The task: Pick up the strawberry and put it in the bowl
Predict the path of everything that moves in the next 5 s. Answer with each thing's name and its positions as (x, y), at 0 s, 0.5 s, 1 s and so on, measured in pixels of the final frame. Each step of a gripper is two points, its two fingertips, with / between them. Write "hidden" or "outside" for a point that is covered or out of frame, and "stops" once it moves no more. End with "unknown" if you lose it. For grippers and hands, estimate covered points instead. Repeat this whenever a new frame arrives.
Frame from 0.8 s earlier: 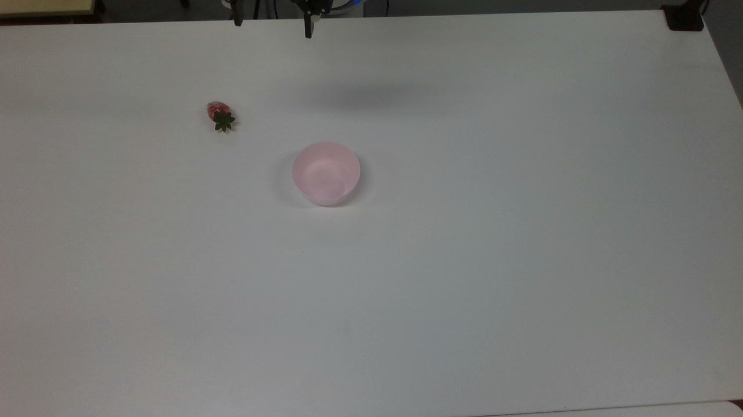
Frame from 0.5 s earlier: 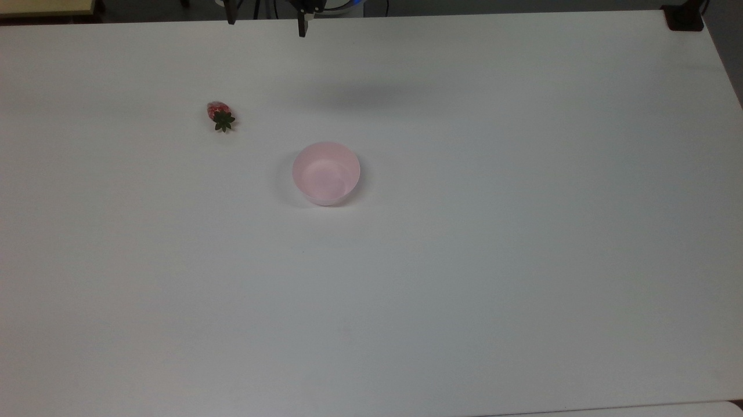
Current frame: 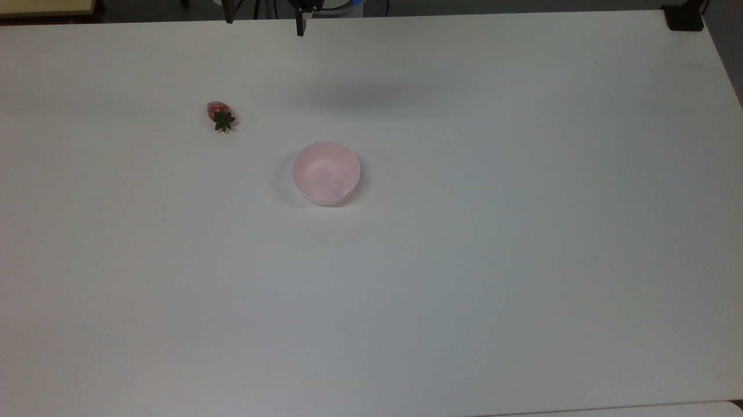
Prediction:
red strawberry: (221, 116) (221, 116) (221, 116) (221, 116) (221, 116) (221, 116) (228, 105) (280, 140) (321, 170) (329, 179) (329, 176)
gripper: (236, 24)/(300, 35) (236, 24)/(301, 34) (210, 17)/(272, 8) (168, 49)/(225, 43) (184, 100)/(231, 90) (196, 124)/(233, 115) (210, 117)/(231, 113) (283, 125)/(305, 122) (309, 175)/(331, 176) (310, 172)/(358, 175) (264, 66)/(323, 77)

